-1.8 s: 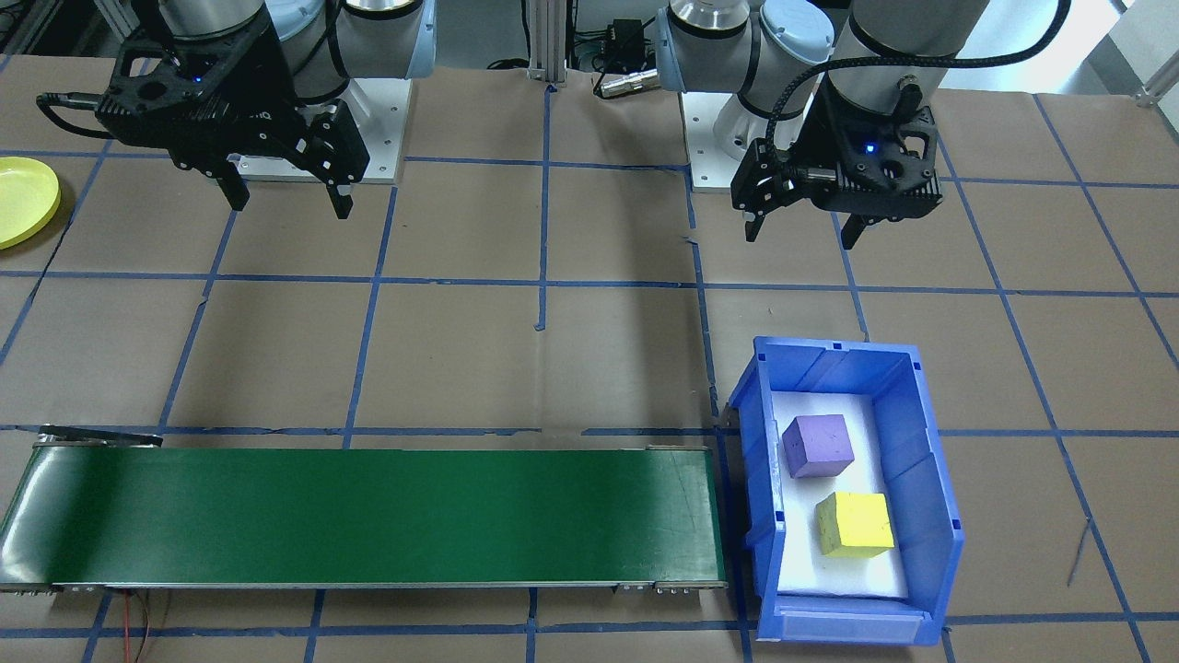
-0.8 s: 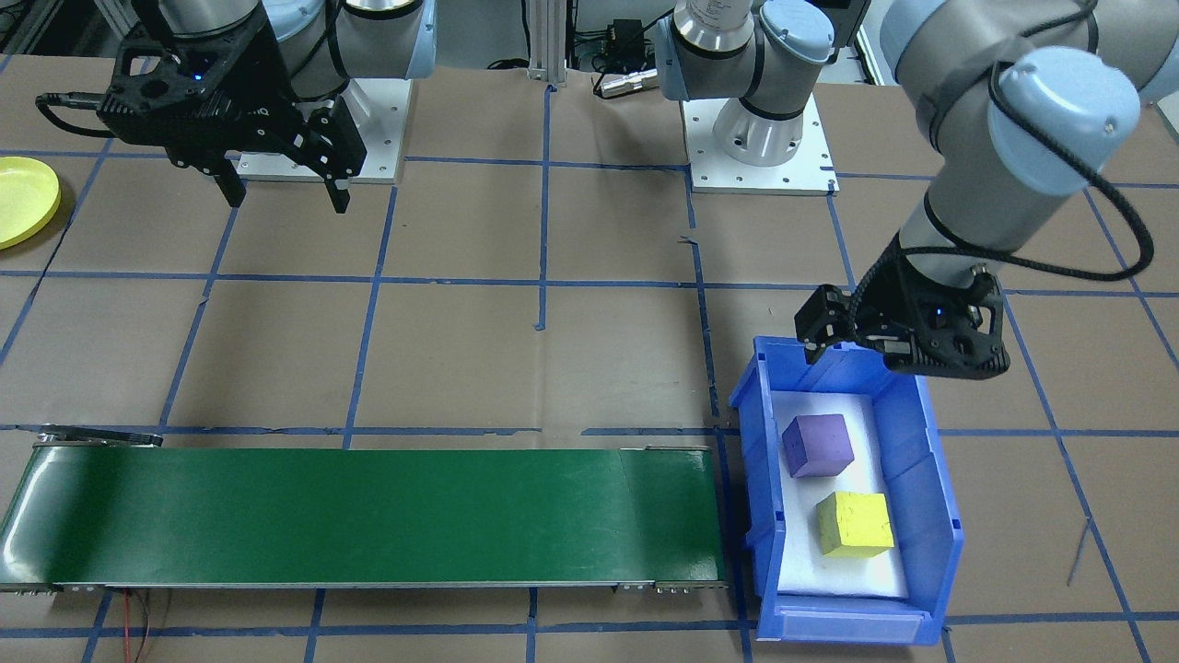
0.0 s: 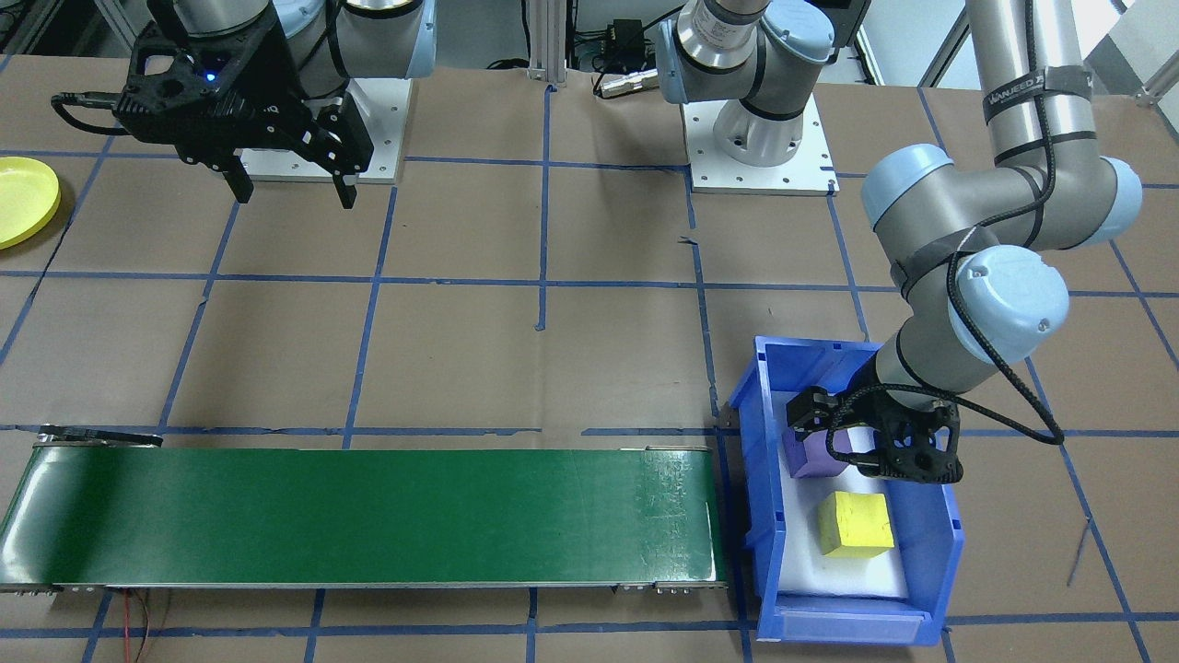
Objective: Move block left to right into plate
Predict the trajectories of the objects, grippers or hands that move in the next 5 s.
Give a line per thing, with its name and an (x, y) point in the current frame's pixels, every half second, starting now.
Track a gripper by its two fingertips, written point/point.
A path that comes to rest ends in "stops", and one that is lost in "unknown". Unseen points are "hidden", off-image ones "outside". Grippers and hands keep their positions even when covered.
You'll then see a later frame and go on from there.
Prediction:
purple block: (818, 444) (818, 444) (817, 444) (798, 440) (779, 437) (739, 448) (662, 485) (630, 489) (602, 488) (574, 486) (546, 486)
left gripper: (245, 201)/(348, 206) (242, 206)/(346, 213) (239, 212)/(344, 219) (233, 212)/(339, 221) (227, 213)/(333, 222) (225, 213)/(332, 222) (234, 214)/(338, 223) (243, 223)/(345, 232) (211, 295)/(318, 299) (171, 381)/(284, 378) (133, 420)/(248, 412)
right gripper: (798, 438)/(890, 468) (796, 443)/(872, 466) (793, 447)/(854, 464) (773, 440)/(836, 456) (754, 434)/(818, 448) (712, 442)/(778, 455) (629, 476)/(700, 491) (599, 478)/(675, 496) (675, 489)/(762, 507) (775, 501)/(875, 520) (797, 506)/(890, 526)

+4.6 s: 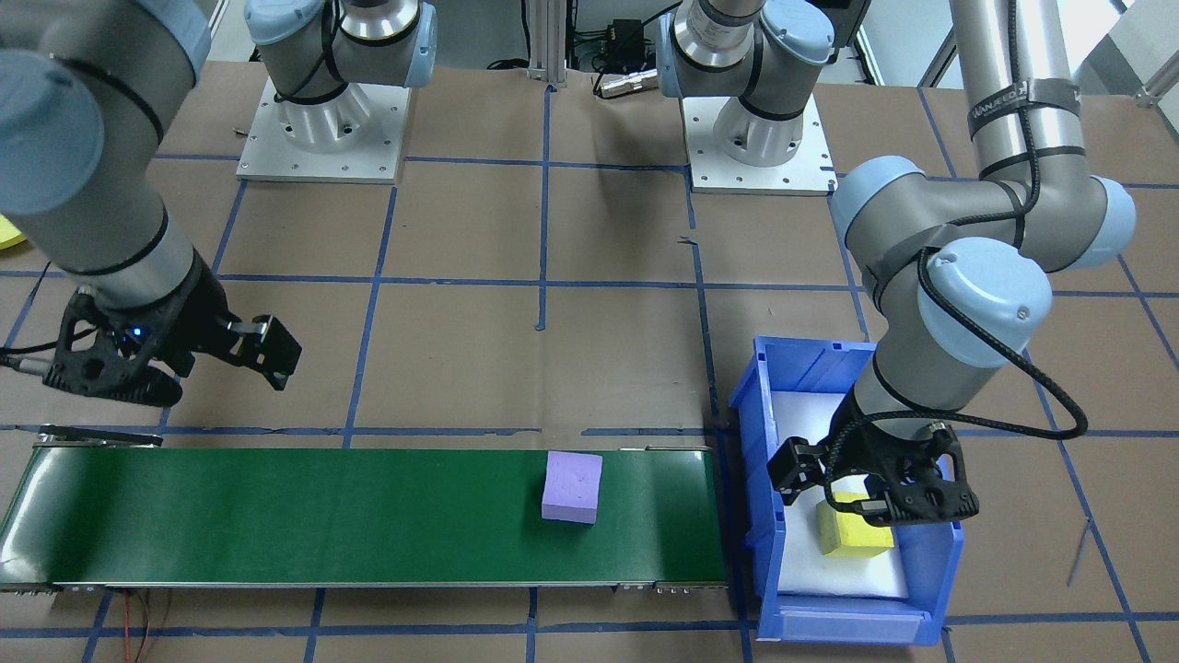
purple block: (571, 486) (543, 486) (515, 486) (487, 486) (456, 487) (426, 488) (397, 488) (367, 488) (335, 488) (305, 489) (275, 490)
yellow block: (855, 523) (855, 523) (855, 523) (856, 521) (859, 515) (837, 506) (753, 492) (677, 480) (663, 495) (638, 500) (607, 501)
left gripper: (166, 390)/(280, 387) (129, 424)/(244, 415) (92, 457)/(208, 444) (63, 483)/(179, 467) (59, 487)/(172, 472) (56, 490)/(168, 475) (57, 490)/(171, 475) (59, 490)/(174, 475) (65, 493)/(179, 477) (113, 494)/(211, 482) (179, 494)/(254, 490)
right gripper: (787, 503)/(888, 521) (798, 507)/(890, 527) (809, 511)/(892, 532) (820, 512)/(895, 533) (827, 503)/(899, 523) (807, 492)/(877, 511) (721, 477)/(792, 494) (642, 464)/(713, 480) (628, 480)/(700, 496) (663, 419)/(745, 430) (716, 328)/(812, 331)

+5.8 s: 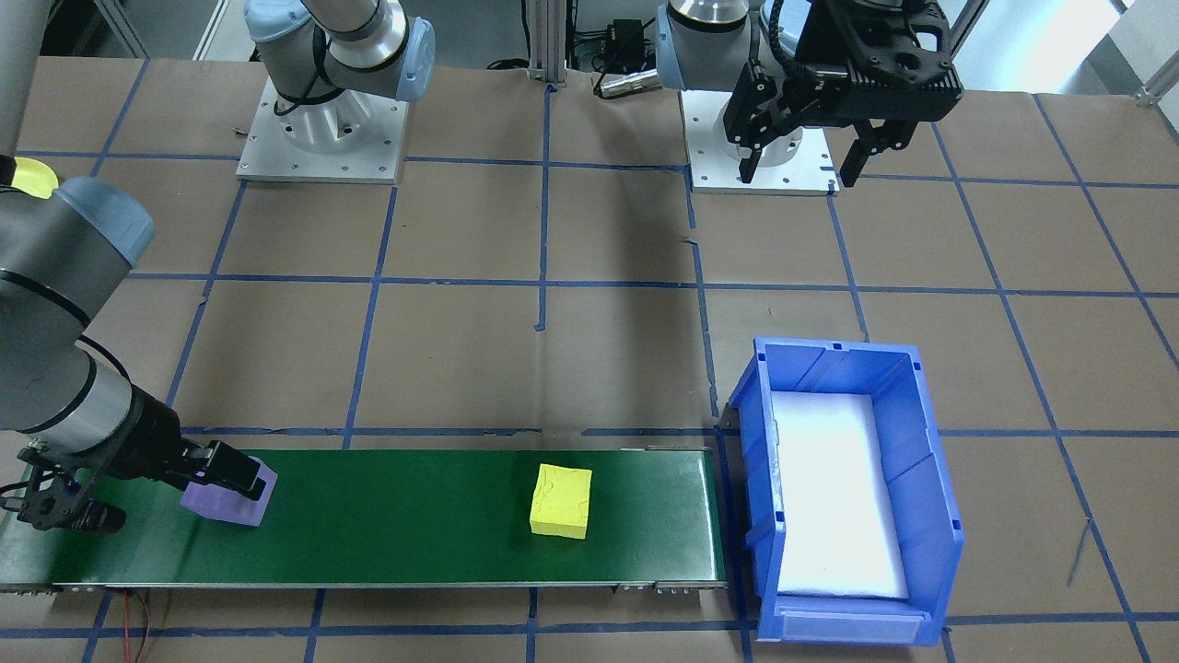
purple block: (228, 490) (133, 483) (44, 477) hidden hidden hidden hidden hidden hidden hidden hidden
yellow block: (560, 501) (530, 501) (499, 501) (470, 501) (441, 501) (413, 501) (384, 501) (355, 501) (325, 501) (296, 501) (270, 502)
left gripper: (188, 494)/(260, 494) (91, 482)/(164, 484) (0, 471)/(74, 475) outside outside outside outside outside outside (63, 442)/(165, 443) (112, 466)/(206, 469)
right gripper: (746, 180)/(846, 186) (760, 205)/(858, 209) (773, 229)/(869, 230) (768, 232)/(862, 235) (767, 235)/(861, 238) (773, 237)/(866, 239) stops

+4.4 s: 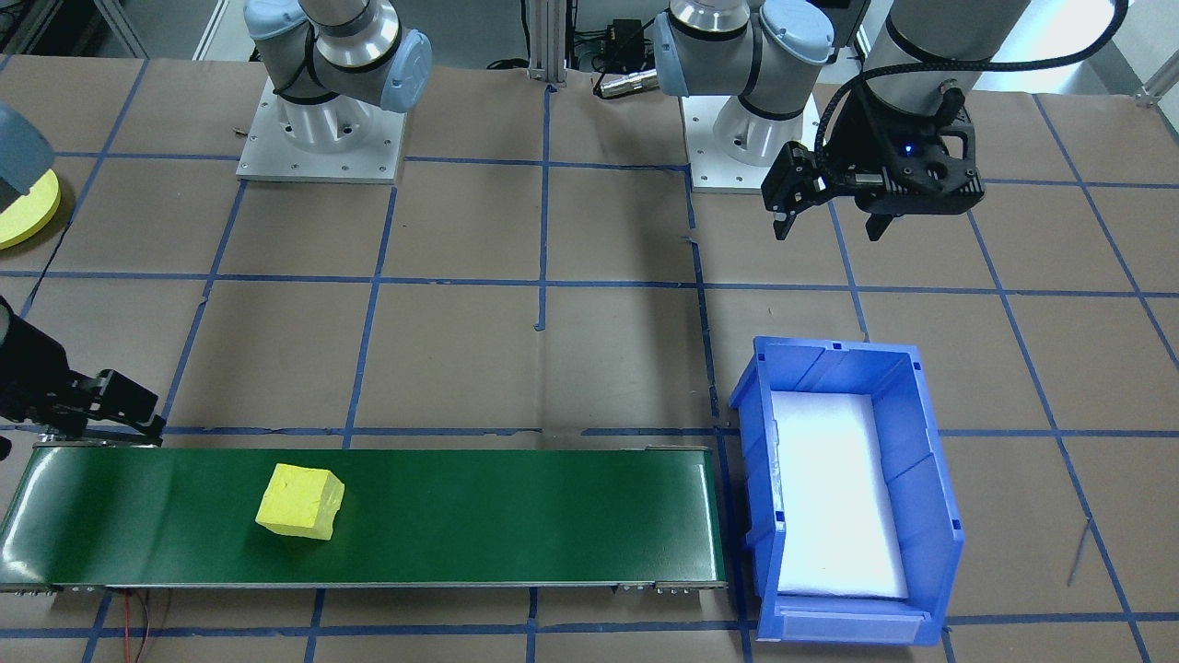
yellow block: (300, 501) (274, 502) (248, 502) (228, 503) hidden hidden hidden hidden (2, 208) stops
left gripper: (55, 438)/(158, 438) (104, 462)/(199, 465) (153, 486)/(240, 492) (190, 505)/(271, 512) outside outside outside outside outside outside outside

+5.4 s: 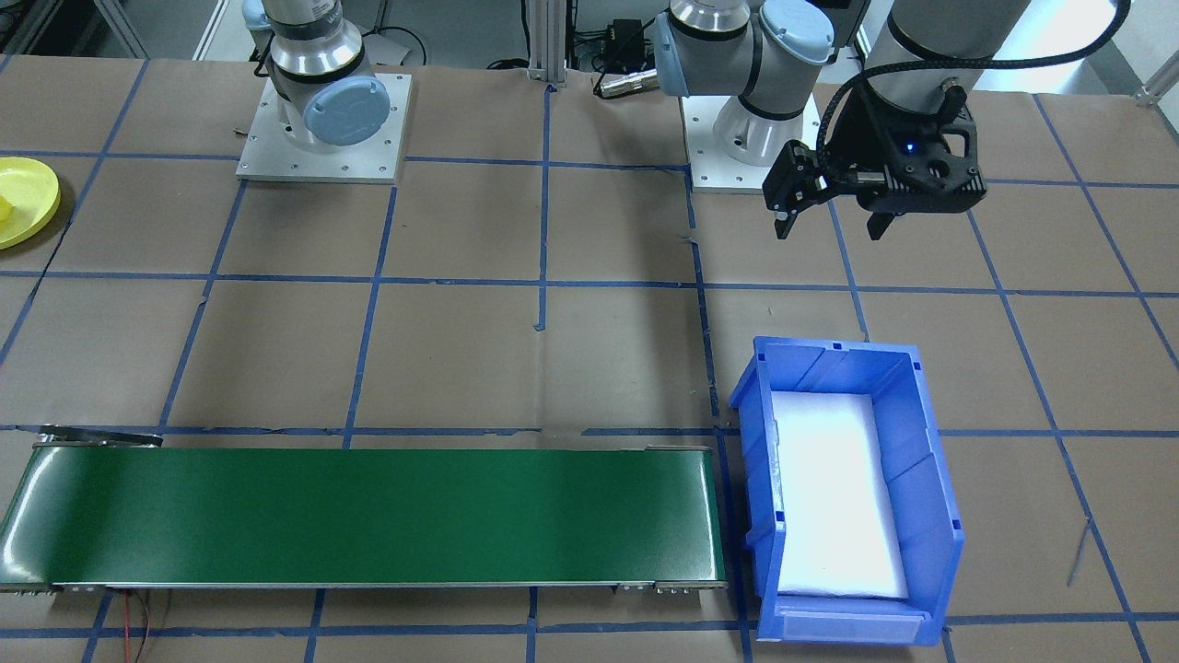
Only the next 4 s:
left gripper: outside outside (0, 188)/(76, 219) (49, 191)/(130, 215) (143, 198)/(235, 207) (238, 205)/(340, 199) (240, 235)/(346, 233) (211, 274)/(318, 281) (183, 313)/(290, 329)

